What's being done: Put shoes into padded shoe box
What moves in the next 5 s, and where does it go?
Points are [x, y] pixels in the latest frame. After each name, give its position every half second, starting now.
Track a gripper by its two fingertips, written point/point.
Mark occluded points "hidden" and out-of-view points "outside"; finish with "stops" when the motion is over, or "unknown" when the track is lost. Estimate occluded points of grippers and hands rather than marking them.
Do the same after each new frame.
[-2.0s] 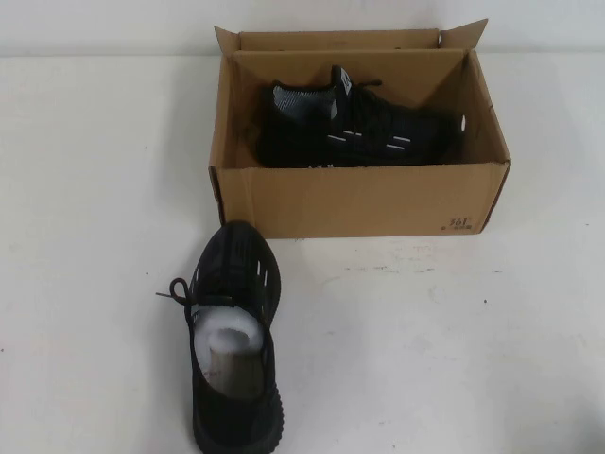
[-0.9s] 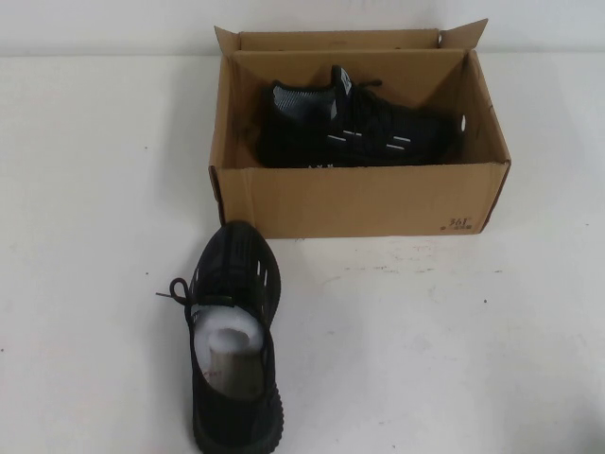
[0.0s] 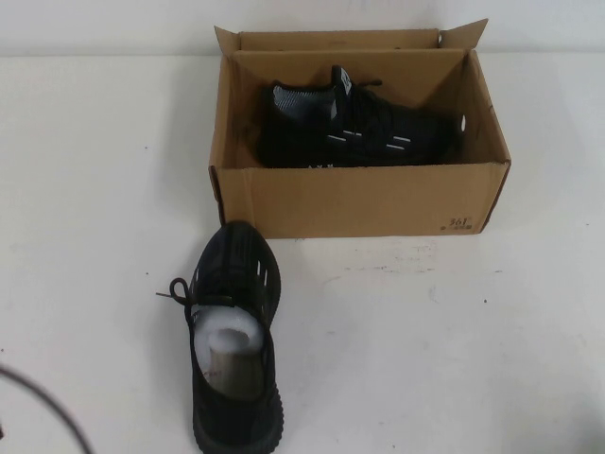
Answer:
black sneaker with white stuffing: [235, 339] [235, 339] [235, 339] [235, 339] [235, 339] [241, 330] [270, 288] [321, 233] [353, 184] [374, 151] [395, 121]
robot's left gripper: outside [143, 327]/[143, 327] [213, 311]/[217, 337] [229, 285]/[232, 319] [235, 279]/[237, 306] [229, 305]/[229, 306] [225, 256]/[225, 257] [298, 104]/[299, 104] [349, 94]/[349, 94] [390, 79]/[391, 79] [405, 52]/[406, 52]

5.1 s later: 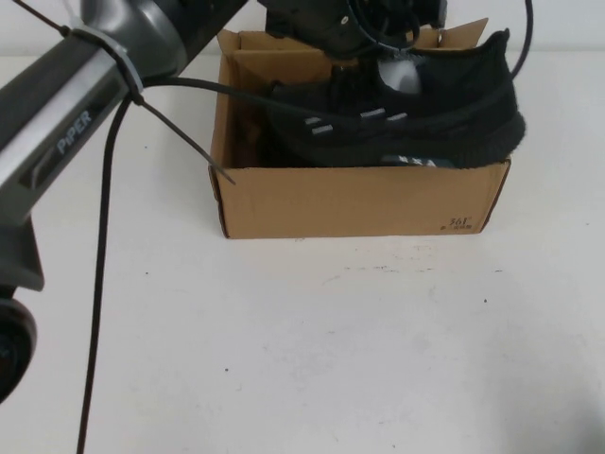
black sneaker with white stuffing: [399, 115] [388, 109] [379, 111] [376, 123] [372, 135] [371, 145] [372, 153] [372, 159] stops
robot's left gripper: [402, 45]/[403, 45] [401, 29]/[402, 29] [392, 39]/[393, 39] [394, 79]/[394, 79] [412, 95]/[413, 95] [406, 113]/[406, 113] [406, 129]/[407, 129] [407, 124]/[453, 122] [428, 94]/[474, 93] [467, 120]/[510, 120] [484, 134]/[525, 135]

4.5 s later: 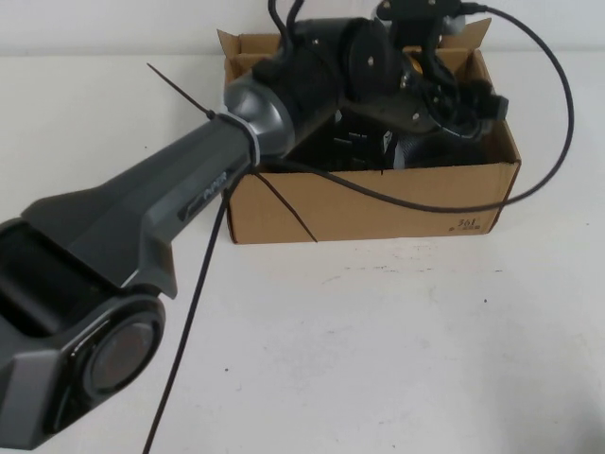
robot's left gripper: [467, 120]/[510, 120] [484, 134]/[525, 135] [491, 135]/[507, 136] [491, 122]/[493, 122] [479, 123]/[506, 127] [418, 124]/[457, 134] [390, 137]/[421, 141] [402, 149]/[411, 150] [397, 141]/[398, 141] [412, 119]/[413, 119] [410, 124]/[426, 130]

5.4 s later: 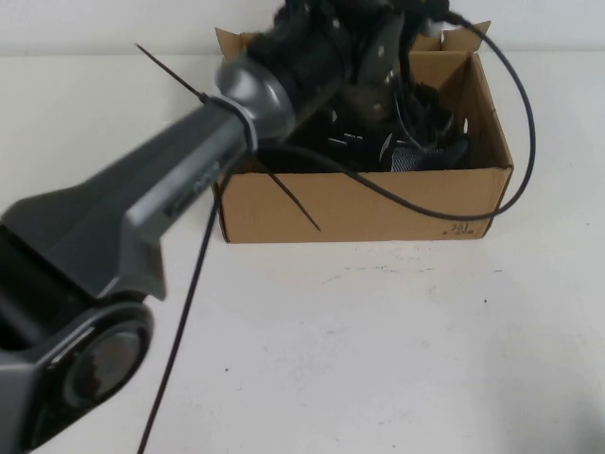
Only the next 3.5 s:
robot's left gripper: [390, 110]/[430, 124] [307, 114]/[307, 114] [165, 176]/[165, 176] [131, 186]/[131, 186] [95, 175]/[95, 175] outside outside outside

